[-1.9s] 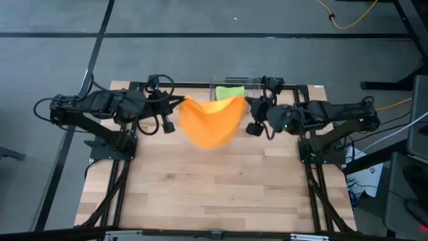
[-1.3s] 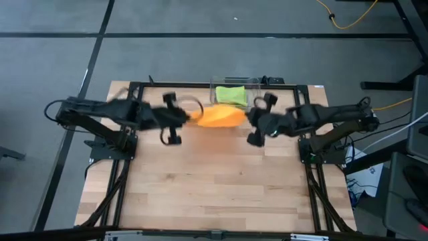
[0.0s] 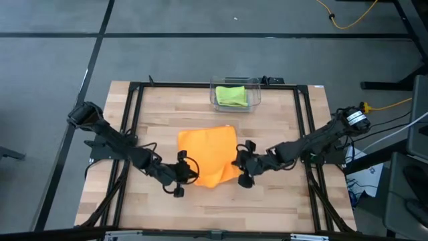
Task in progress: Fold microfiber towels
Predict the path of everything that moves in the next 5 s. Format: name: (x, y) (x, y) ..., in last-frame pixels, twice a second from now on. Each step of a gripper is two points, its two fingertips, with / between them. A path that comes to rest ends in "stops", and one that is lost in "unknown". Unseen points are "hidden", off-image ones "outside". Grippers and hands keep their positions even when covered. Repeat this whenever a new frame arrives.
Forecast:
orange microfiber towel: (209, 157) (209, 149) (209, 147) (208, 145) (208, 145) (208, 145) (209, 145) (221, 155) (230, 162) stops
robot's left gripper: (199, 177)/(199, 177) (193, 147)/(193, 147) (187, 136)/(188, 138) (179, 121)/(183, 125) (183, 138)/(185, 143) (182, 144)/(184, 149) (182, 140)/(185, 144) (182, 140)/(184, 145) (183, 140)/(185, 145) (185, 144)/(187, 148) (185, 144)/(187, 149)
robot's right gripper: (232, 165)/(232, 165) (232, 138)/(232, 138) (231, 130)/(233, 127) (232, 121)/(235, 117) (224, 152)/(225, 148) (212, 155)/(214, 152) (185, 163)/(186, 160) (218, 189)/(218, 185) (252, 181)/(253, 177) (260, 153)/(263, 151) (235, 159)/(237, 156)

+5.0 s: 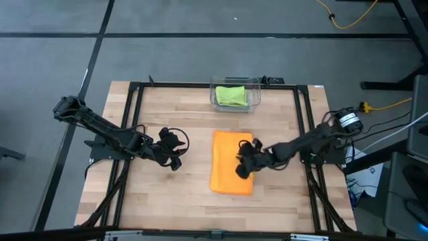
orange microfiber towel: (232, 163) (216, 157) (214, 154) (213, 153) (213, 153) (212, 154) (211, 158) (209, 163) (208, 165) (207, 160) (206, 154)
robot's left gripper: (185, 144)/(187, 149) (185, 144)/(187, 149) (195, 159)/(196, 164) (205, 174)/(205, 181) (208, 181)/(208, 190) (206, 177)/(206, 186) (205, 178)/(205, 181) (203, 194)/(203, 194) (198, 186)/(198, 186) (194, 154)/(194, 154) (192, 138)/(192, 141)
robot's right gripper: (235, 159)/(237, 156) (217, 150)/(219, 147) (222, 148)/(224, 144) (241, 171)/(242, 167) (237, 180)/(238, 170) (234, 182)/(234, 171) (232, 177)/(232, 174) (231, 187)/(231, 187) (224, 179)/(224, 179) (219, 146)/(219, 146) (219, 139)/(220, 135)

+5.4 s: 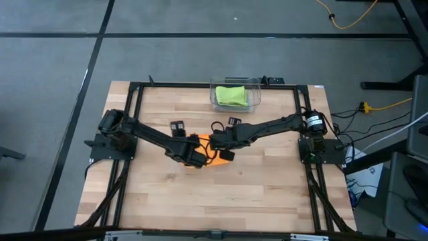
orange microfiber towel: (205, 150) (205, 150) (205, 150) (205, 150) (205, 148) (213, 132) (222, 115) (229, 103) (231, 98) stops
robot's left gripper: (181, 132)/(182, 137) (162, 140)/(163, 144) (169, 140)/(170, 144) (167, 139)/(169, 143) (167, 139)/(169, 143) (168, 139)/(169, 143) (168, 139)/(170, 143) (169, 136)/(170, 140) (171, 136)/(173, 140) (175, 137)/(176, 141) (180, 137)/(181, 141)
robot's right gripper: (226, 139)/(227, 135) (224, 172)/(223, 167) (209, 176)/(208, 168) (205, 170)/(205, 157) (206, 160)/(206, 154) (215, 139)/(215, 138) (228, 88)/(228, 87) (231, 87)/(231, 86) (230, 104)/(233, 96) stops

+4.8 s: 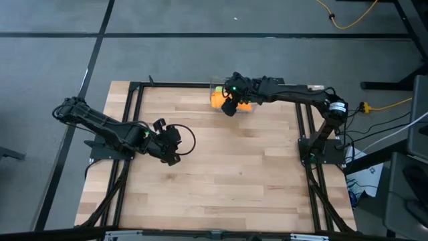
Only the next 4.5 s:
robot's left gripper: (179, 138)/(181, 141) (180, 136)/(182, 140) (167, 128)/(168, 130) (175, 140)/(175, 140) (168, 133)/(168, 133) stops
robot's right gripper: (226, 101)/(231, 94) (229, 94)/(234, 88) (249, 114)/(252, 106) (253, 134)/(254, 126) (262, 132)/(264, 123) (262, 136)/(264, 128) stops

